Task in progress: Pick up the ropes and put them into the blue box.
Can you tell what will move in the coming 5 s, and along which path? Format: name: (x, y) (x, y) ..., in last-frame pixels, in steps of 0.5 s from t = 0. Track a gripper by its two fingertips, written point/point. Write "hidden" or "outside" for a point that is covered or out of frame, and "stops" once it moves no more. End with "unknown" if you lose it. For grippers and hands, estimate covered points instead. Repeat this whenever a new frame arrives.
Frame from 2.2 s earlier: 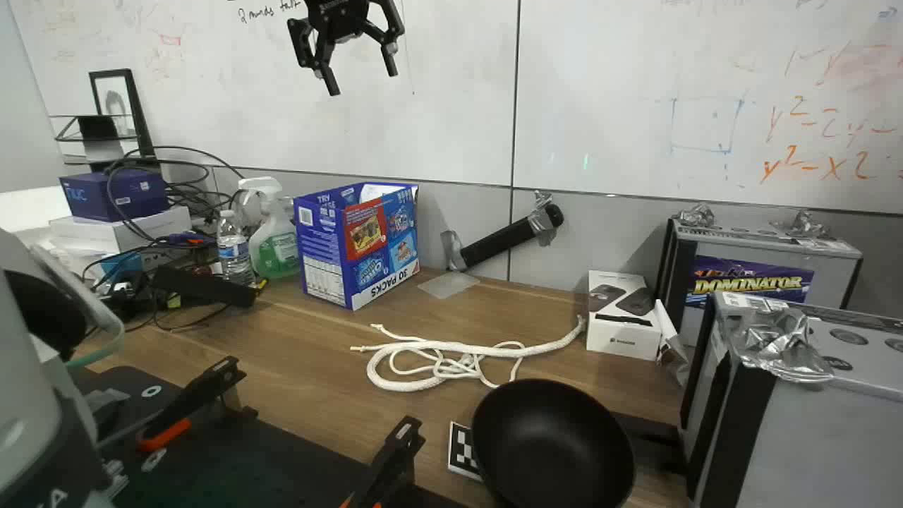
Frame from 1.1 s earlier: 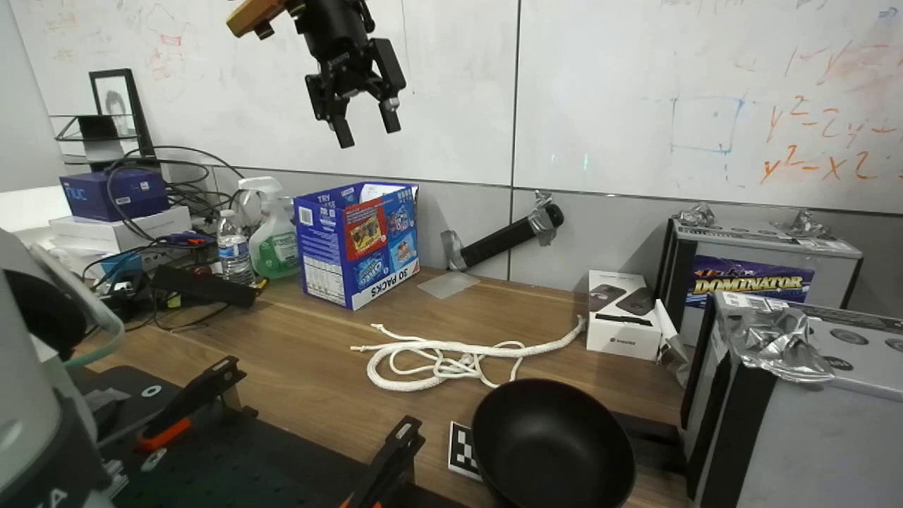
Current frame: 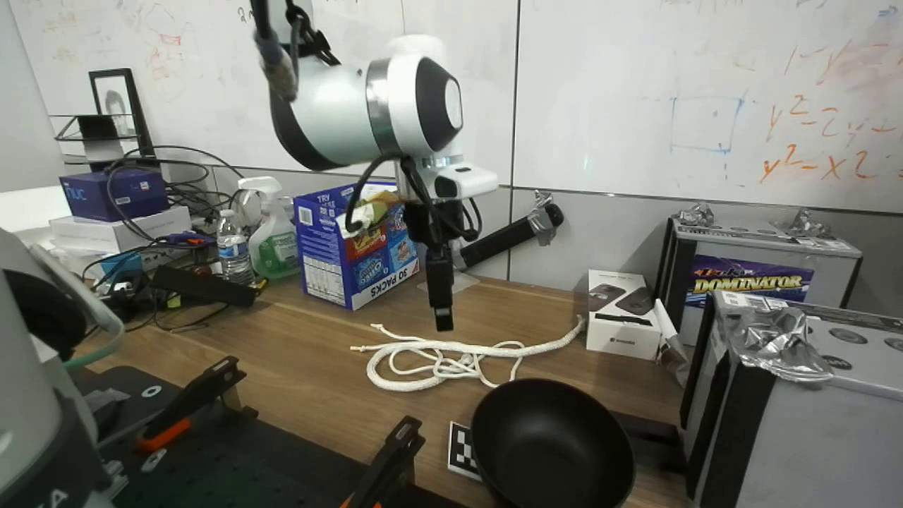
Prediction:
thick white rope: (454, 354) (454, 354) (454, 354) (454, 355) (454, 356) (454, 357) (454, 357) (453, 357) (451, 355) (452, 341) (444, 290)
thin white rope: (447, 358) (447, 358) (447, 358) (447, 359) (449, 361) (451, 363) (451, 363) (450, 360) (449, 356) (447, 344) (438, 307)
gripper: (445, 328)/(443, 301) (460, 361)/(468, 330) (441, 371)/(450, 342) (446, 377)/(449, 347) (454, 379)/(450, 349) (460, 386)/(453, 354) (461, 386)/(453, 354) (460, 379)/(454, 357) (458, 369)/(456, 363) (459, 362)/(457, 357) (461, 287)/(457, 283)

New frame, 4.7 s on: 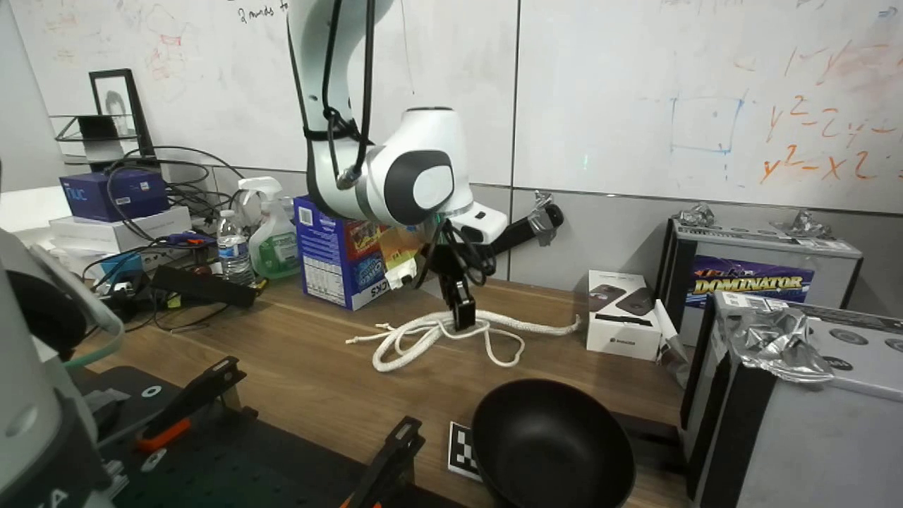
thick white rope: (454, 332) (435, 254) (416, 176) (396, 103) (371, 110) (343, 129) (334, 151) (344, 170) (356, 174) (360, 169) (363, 175)
thin white rope: (446, 336) (432, 282) (418, 229) (404, 179) (390, 176) (376, 180) (374, 191) (383, 198) (389, 199) stops
gripper: (461, 334)/(458, 329) (459, 239)/(455, 236) (441, 135)/(436, 133) (409, 92)/(404, 91) (380, 97)/(374, 96) (344, 112)/(338, 110) (338, 139)/(333, 137) (355, 165)/(350, 163) (378, 161)/(372, 160) (378, 150)/(372, 148) (379, 159)/(373, 157)

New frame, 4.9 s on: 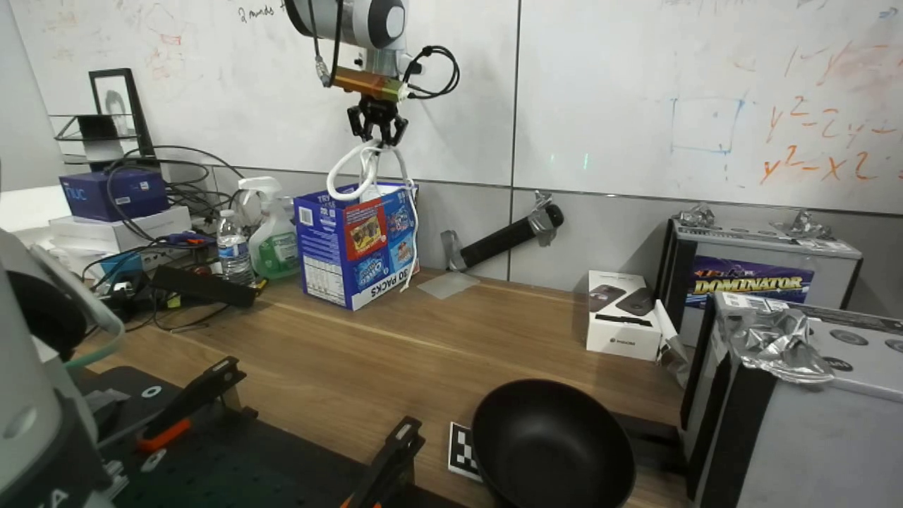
thick white rope: (363, 174) (364, 181) (361, 186) (367, 212) stops
thin white rope: (391, 199) (391, 203) (389, 206) (394, 226) stops
gripper: (379, 157)/(373, 156) (378, 165)/(372, 164) (374, 170)/(368, 168) (378, 169)/(359, 164) (396, 169)/(361, 161) (410, 175)/(376, 170) (408, 164)/(374, 161) (406, 173)/(374, 170) (407, 182)/(378, 179) (404, 183)/(376, 181) (401, 188)/(382, 187)

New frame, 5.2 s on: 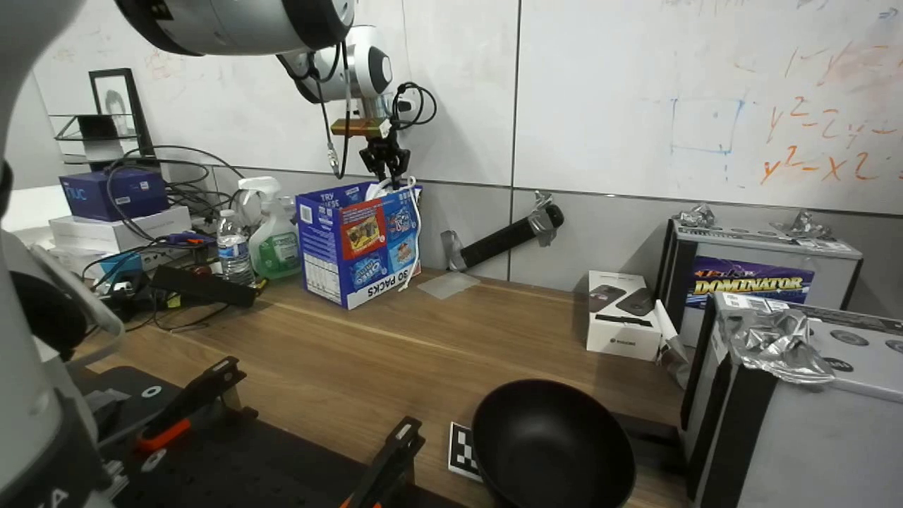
thick white rope: (370, 214) (368, 202) (364, 183) (342, 163) (333, 159) (351, 168) (360, 177) (365, 183) (365, 201) (363, 219) hidden
gripper: (398, 189)/(386, 188) (393, 187)/(390, 187) (378, 152)/(374, 152) (352, 122)/(349, 122) (345, 121)/(341, 121) (361, 133)/(357, 135) (377, 145)/(374, 146) (387, 152)/(384, 152) (390, 161)/(386, 161) (396, 165)/(376, 164) (389, 177)/(358, 172)

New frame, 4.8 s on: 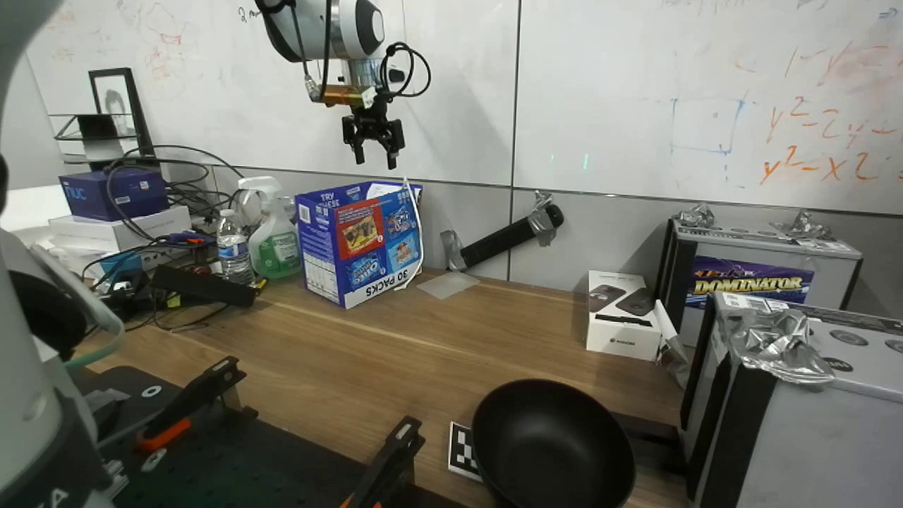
thin white rope: (398, 233) (398, 233) (399, 234) (401, 235) (403, 237) (418, 245) (432, 251) (444, 257) (454, 262) stops
blue cardboard snack box: (358, 243) (358, 243) (360, 244) (362, 246) (363, 248) (375, 257) (386, 264) (396, 269) stops
gripper: (392, 169)/(363, 165) (387, 195)/(355, 191) (392, 213)/(359, 208) (390, 220)/(367, 216) (381, 221)/(375, 221) (391, 231)/(389, 230) (393, 237)/(392, 236) (410, 217)/(398, 216) (444, 198)/(412, 199) (476, 188)/(439, 189) (484, 184)/(447, 183)

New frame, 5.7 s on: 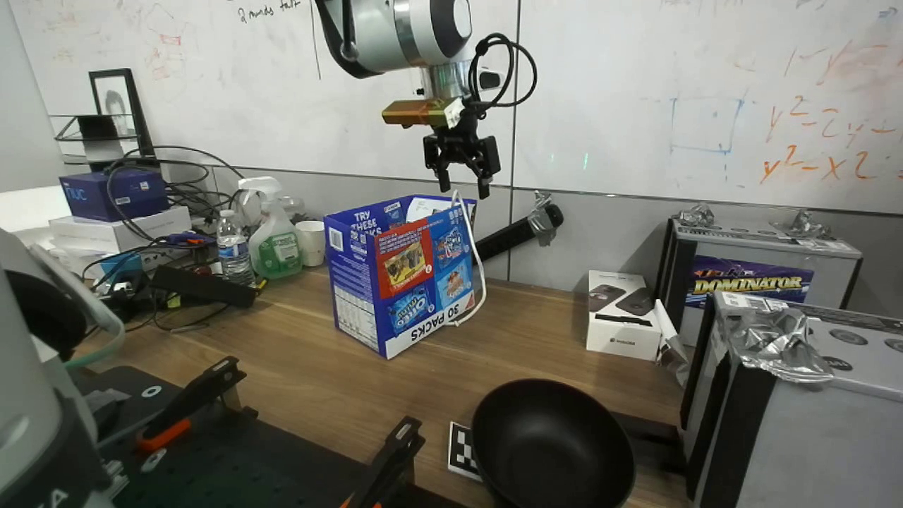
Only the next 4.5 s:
thin white rope: (454, 262) (455, 262) (457, 262) (459, 262) (456, 251) (451, 223) (432, 193) (390, 172) (366, 171) (375, 181)
gripper: (483, 197)/(447, 192) (486, 203)/(449, 197) (477, 207)/(460, 204) (469, 206)/(468, 206) (469, 204)/(468, 204) (452, 175)/(450, 175) (408, 127)/(407, 127) (354, 81)/(353, 82) (343, 64)/(342, 64) (373, 96)/(371, 97)

